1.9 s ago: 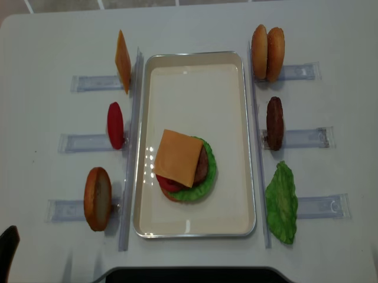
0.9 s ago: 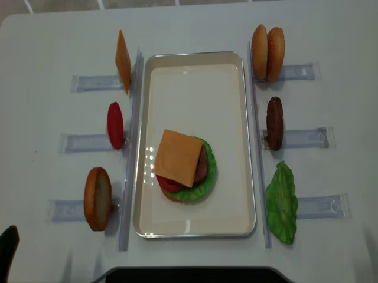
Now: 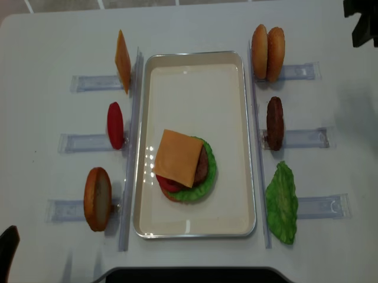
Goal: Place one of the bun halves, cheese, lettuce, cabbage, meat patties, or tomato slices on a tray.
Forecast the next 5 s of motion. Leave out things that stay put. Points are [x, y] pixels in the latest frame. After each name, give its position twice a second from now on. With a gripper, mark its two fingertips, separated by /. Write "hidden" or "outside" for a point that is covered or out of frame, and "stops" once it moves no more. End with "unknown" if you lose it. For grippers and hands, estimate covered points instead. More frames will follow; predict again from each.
sesame top bun half: [259, 52] [259, 52] [259, 52] [259, 52] [259, 52] [259, 52] [259, 52] [259, 52] [259, 52] [260, 52] [261, 37]
right gripper: [356, 45]/[376, 45] [340, 6]/[360, 5] [285, 14]/[309, 14] [251, 30]/[282, 31] [247, 36]/[277, 36] [244, 39]/[273, 40] [244, 43]/[272, 42] [244, 45]/[272, 44] [243, 48]/[272, 47] [252, 50]/[270, 48] [254, 35]/[271, 33]

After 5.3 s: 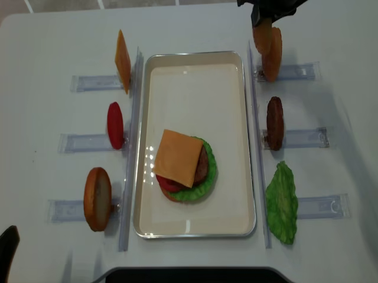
sesame top bun half: [262, 27] [277, 28] [295, 93] [284, 154] [250, 158] [219, 156] [189, 155] [178, 155] [174, 155] [169, 155] [170, 154]
right gripper: [255, 25]/[272, 22] [268, 22]/[288, 19] [281, 76]/[302, 80] [271, 142]/[288, 148] [243, 155]/[256, 159] [215, 151]/[228, 156] [187, 148]/[199, 153] [177, 146]/[189, 152] [172, 146]/[185, 151] [167, 146]/[181, 151] [168, 145]/[182, 150]

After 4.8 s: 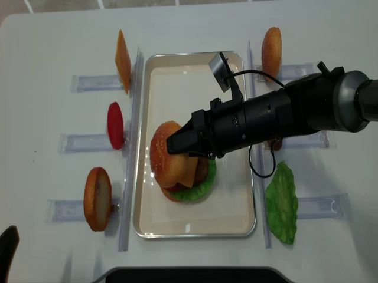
sesame top bun half: [169, 154] [172, 153] [172, 153] [174, 154] [176, 155] [179, 155] [181, 154] stops
right gripper: [168, 145]/[181, 150] [169, 145]/[183, 150] [169, 145]/[183, 150] [170, 145]/[184, 150] [170, 145]/[184, 150] [173, 146]/[187, 151] [178, 147]/[190, 152] [178, 143]/[194, 151] [181, 135]/[198, 145] [222, 145]/[239, 153] outside

